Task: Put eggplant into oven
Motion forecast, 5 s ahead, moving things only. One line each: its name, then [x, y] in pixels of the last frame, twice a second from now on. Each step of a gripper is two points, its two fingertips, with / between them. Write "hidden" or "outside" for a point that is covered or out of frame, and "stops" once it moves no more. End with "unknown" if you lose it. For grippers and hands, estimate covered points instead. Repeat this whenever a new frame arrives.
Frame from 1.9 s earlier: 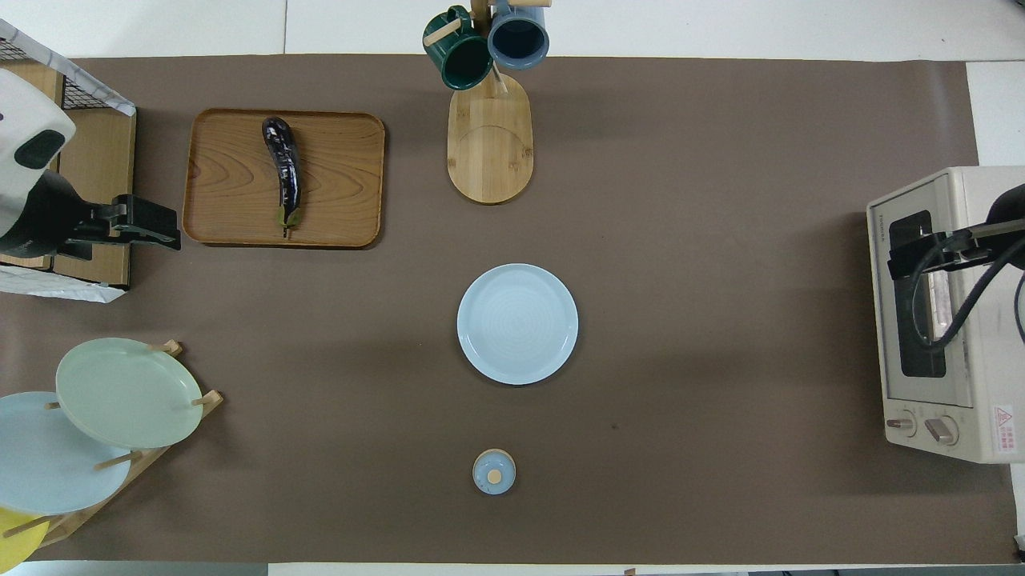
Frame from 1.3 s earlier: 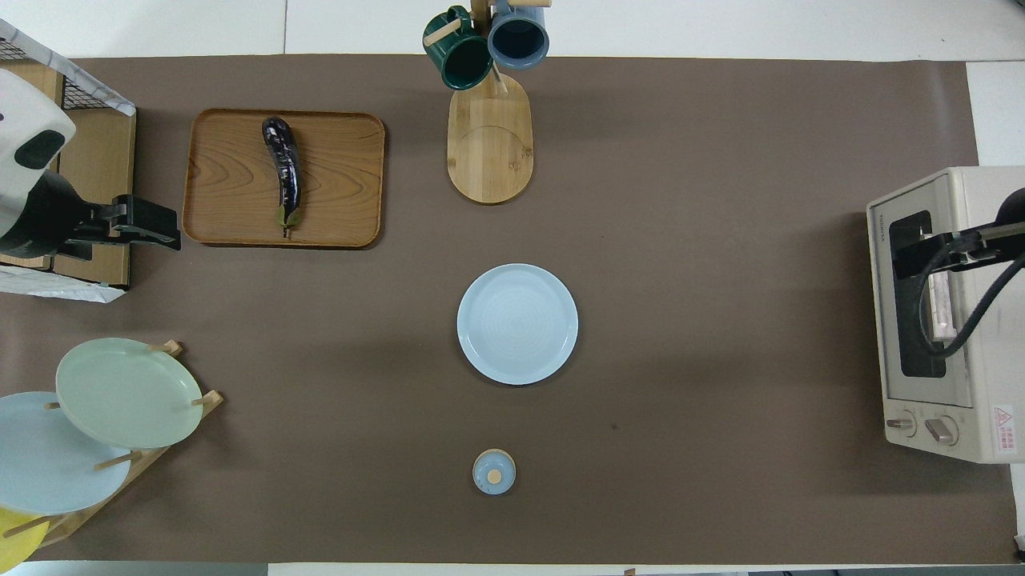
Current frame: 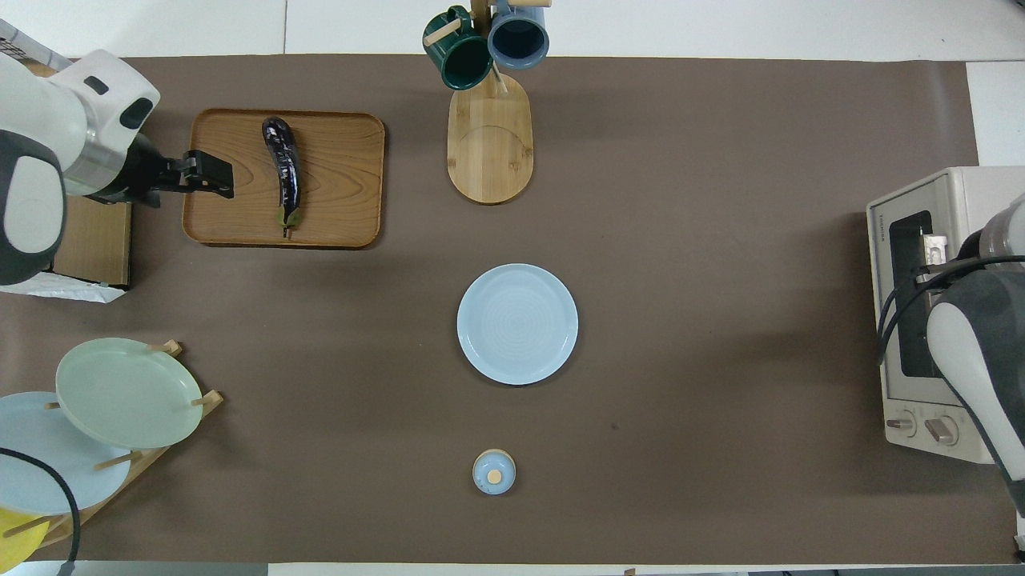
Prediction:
dark purple eggplant: [285, 171] [285, 171] [285, 171] [284, 172] [277, 168] [279, 169] [370, 241] [488, 319] [502, 320] [517, 321] [520, 320]
oven door with glass window: [919, 293] [898, 293] [859, 296] [838, 299] [830, 301] stops
robot's left gripper: [223, 187]/[154, 196] [273, 175]/[215, 184] [296, 159]/[243, 165] [303, 164]/[252, 169] [290, 168]/[272, 169] [272, 157]/[252, 161] [390, 233]/[367, 239] [514, 316]/[493, 320] [524, 316]/[505, 320] [527, 315]/[505, 320] [476, 260]/[415, 277]
robot's right gripper: [941, 281]/[941, 281] [908, 280]/[908, 280] [808, 284]/[807, 284] [768, 289]/[767, 289] [756, 290]/[756, 290] [762, 274]/[750, 276] [885, 258]/[811, 263] [864, 256]/[791, 263] [855, 254]/[783, 263] [855, 254]/[783, 262] [844, 254]/[773, 263]

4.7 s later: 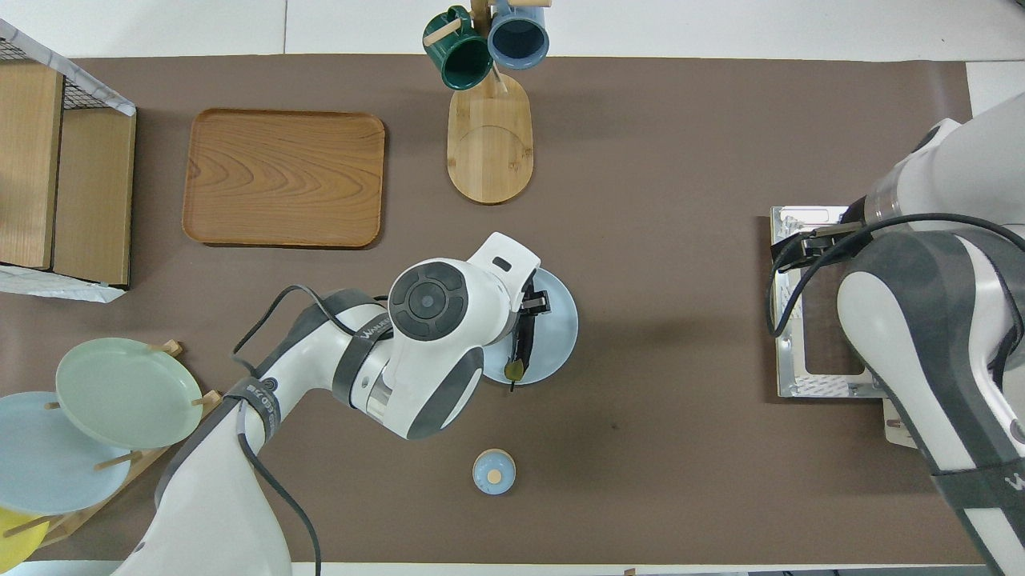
dark purple eggplant: [520, 320] [520, 320] [520, 320] [520, 320] [517, 321] [512, 322] [587, 309] [753, 288] hidden hidden hidden
light blue plate: [517, 323] [517, 323] [517, 323] [517, 323] [516, 324] [514, 325] [573, 310] [734, 291] [876, 280] hidden hidden
robot's left gripper: [530, 306]/[490, 315] [392, 221]/[328, 240] [221, 213]/[147, 226] [213, 245]/[133, 252] [195, 275]/[109, 280] [194, 270]/[107, 276] [198, 259]/[113, 266] stops
robot's right gripper: [854, 255]/[783, 263] [809, 249]/[740, 259] [570, 291]/[503, 293] [476, 311]/[418, 312] [460, 332]/[432, 335] [469, 330]/[451, 333] [502, 317]/[500, 318] [658, 293]/[656, 293] [803, 289]/[801, 290] [838, 293]/[836, 294] [857, 305]/[855, 306]

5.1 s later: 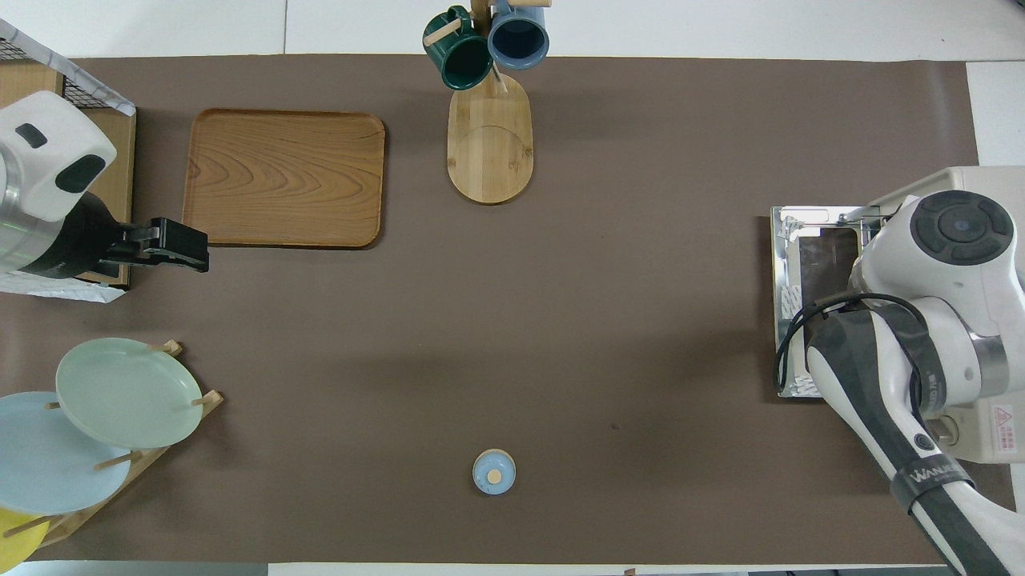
oven door with glass window: [830, 301] [830, 301] [830, 301] [830, 301] [830, 301] [841, 299] [874, 295] [907, 293] [919, 293] stops
robot's right gripper: [858, 306]/[855, 307] [853, 295]/[824, 302] [772, 283]/[772, 283] [754, 296]/[754, 296] [765, 302]/[764, 302] [776, 296]/[775, 297] [886, 273]/[886, 273] [931, 278]/[931, 279] [950, 258]/[947, 258] [961, 256]/[902, 266] [968, 257]/[879, 270]

